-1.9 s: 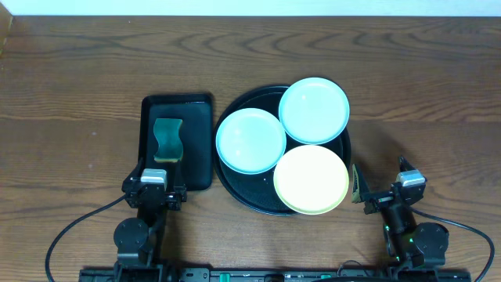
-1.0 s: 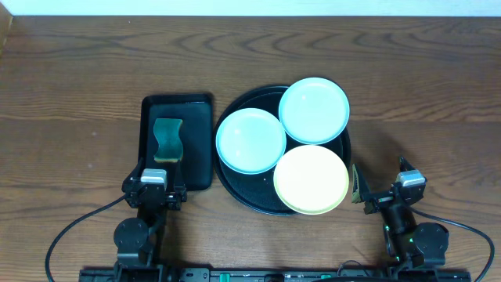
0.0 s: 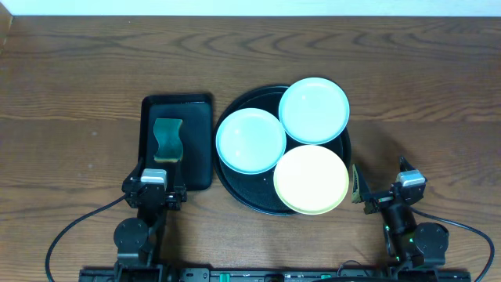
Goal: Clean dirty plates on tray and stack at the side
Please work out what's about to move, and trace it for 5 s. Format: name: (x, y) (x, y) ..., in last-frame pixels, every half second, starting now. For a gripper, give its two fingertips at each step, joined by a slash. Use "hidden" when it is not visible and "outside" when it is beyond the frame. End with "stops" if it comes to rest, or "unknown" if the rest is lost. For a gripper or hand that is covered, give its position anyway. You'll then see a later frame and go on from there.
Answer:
robot's left gripper: (146, 159)/(179, 163) (146, 159)/(179, 163) (146, 159)/(179, 163) (148, 161)/(181, 164) (141, 143)/(175, 145) (148, 130)/(182, 134) (157, 124)/(190, 128) (139, 128)/(173, 123) stops
robot's right gripper: (356, 165)/(397, 157) (356, 165)/(398, 157) (359, 164)/(401, 158) (360, 164)/(401, 158) (367, 144)/(411, 139) (357, 131)/(398, 129) (332, 115)/(360, 114) (290, 129)/(303, 131) (279, 137)/(287, 138) (279, 142)/(288, 142) (284, 142)/(291, 142)

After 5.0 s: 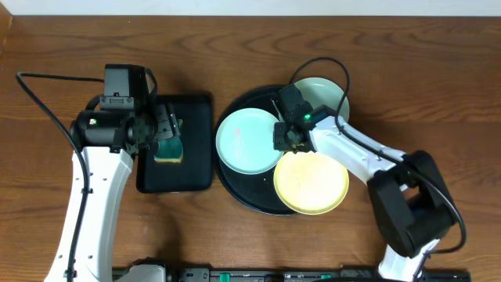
green and yellow sponge: (168, 140) (168, 140) (168, 140) (168, 140) (168, 141) (166, 141) (165, 139) (166, 133) (167, 130) (177, 129) (214, 132)
robot's left gripper: (139, 128)/(172, 121) (136, 129)/(169, 122) (150, 136)/(175, 131) (157, 137)/(178, 135) (162, 138)/(183, 136) (168, 139)/(170, 139) (169, 131)/(171, 131) (169, 123)/(171, 123) (165, 123)/(167, 122) (175, 123)/(178, 122) (217, 124)/(219, 124)

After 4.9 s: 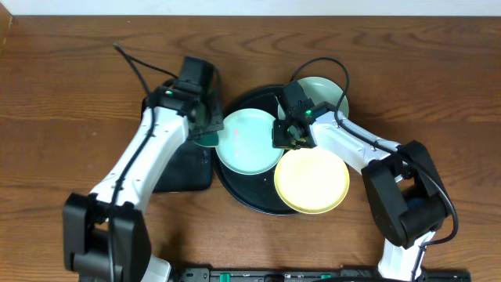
green and yellow sponge: (207, 129) (242, 141) (238, 135) (247, 142) (242, 137) (245, 138) (252, 142) (259, 145) (245, 145) (247, 148) (259, 130)
robot's left gripper: (209, 122)/(211, 122) (242, 138)/(244, 138) (236, 130)/(237, 130) (249, 138)/(251, 138) (243, 133)/(245, 133) (240, 134)/(242, 134) (254, 123)/(256, 124) (262, 141)/(263, 141) (254, 140)/(256, 140) (243, 147)/(245, 147) (256, 122)/(258, 123)

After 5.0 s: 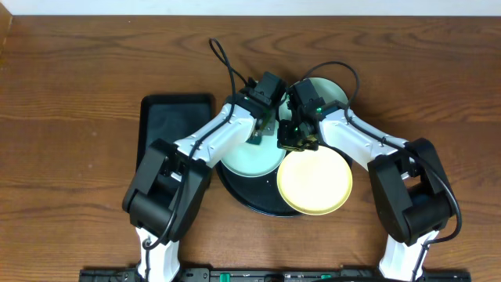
green and yellow sponge: (259, 130) (243, 143) (246, 132) (245, 144) (240, 131) (210, 110) (190, 103) stops
light blue plate: (252, 144) (252, 144) (251, 144) (251, 143) (251, 143) (252, 144) (260, 139) (267, 132) (267, 120) (264, 106) (265, 117)
robot's left gripper: (256, 122)/(258, 123) (242, 138)/(244, 139) (252, 128)/(254, 128) (242, 144)/(244, 145) (252, 126)/(254, 126) (209, 101)/(212, 101) (187, 96)/(190, 95) stops
robot's right gripper: (284, 145)/(284, 145) (284, 145)/(284, 145) (284, 145)/(284, 145) (284, 145)/(284, 145) (284, 145)/(284, 145) (283, 145)/(283, 145) (293, 131)/(293, 131) (304, 126)/(304, 126) (294, 116)/(294, 116) (290, 107)/(290, 107) (287, 117)/(287, 117)

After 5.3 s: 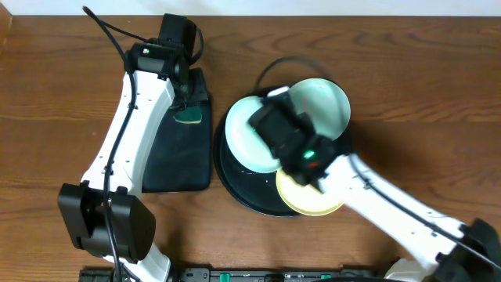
green and yellow sponge: (189, 105) (189, 105) (189, 105) (189, 105) (189, 105) (189, 105) (189, 105) (189, 105) (189, 105) (190, 106) (215, 128)
light blue plate: (261, 134) (334, 128) (407, 123) (411, 136) (404, 145) stops
yellow plate: (314, 181) (314, 181) (314, 181) (314, 181) (314, 181) (314, 181) (314, 181) (314, 179) (291, 173) (272, 164) (269, 159)
robot's left gripper: (187, 97)/(190, 97) (187, 97)/(190, 97) (187, 97)/(190, 97) (187, 97)/(190, 97) (187, 97)/(190, 97) (187, 97)/(190, 97) (187, 97)/(190, 97) (187, 97)/(190, 97) (187, 97)/(190, 97) (188, 97)/(190, 97) (216, 114)/(219, 114)
robot's right gripper: (290, 121)/(290, 121) (370, 108)/(370, 108) (454, 137)/(454, 137) (442, 156)/(442, 156) (434, 167)/(438, 170) (410, 148)/(415, 152) (357, 166)/(364, 167) (348, 175)/(351, 175) (326, 166)/(326, 166) (303, 166)/(303, 166) (301, 162)/(301, 162)

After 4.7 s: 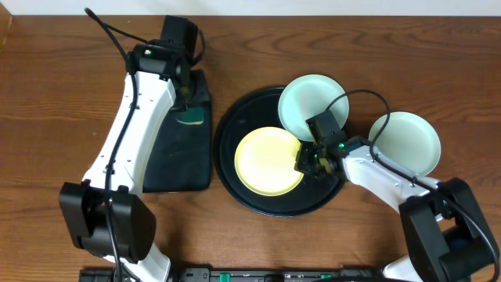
green and yellow sponge: (190, 107) (231, 142) (251, 148) (259, 148) (260, 148) (258, 155) (260, 155) (256, 158) (265, 156) (261, 150) (260, 159)
robot's left gripper: (190, 98)/(192, 98) (232, 137)/(235, 136) (258, 142)/(260, 142) (258, 156)/(260, 155) (262, 139)/(264, 139) (259, 161)/(261, 161) (261, 145)/(263, 146) (247, 160)/(249, 160) (279, 151)/(281, 152) (247, 144)/(249, 145) (273, 159)/(275, 159)

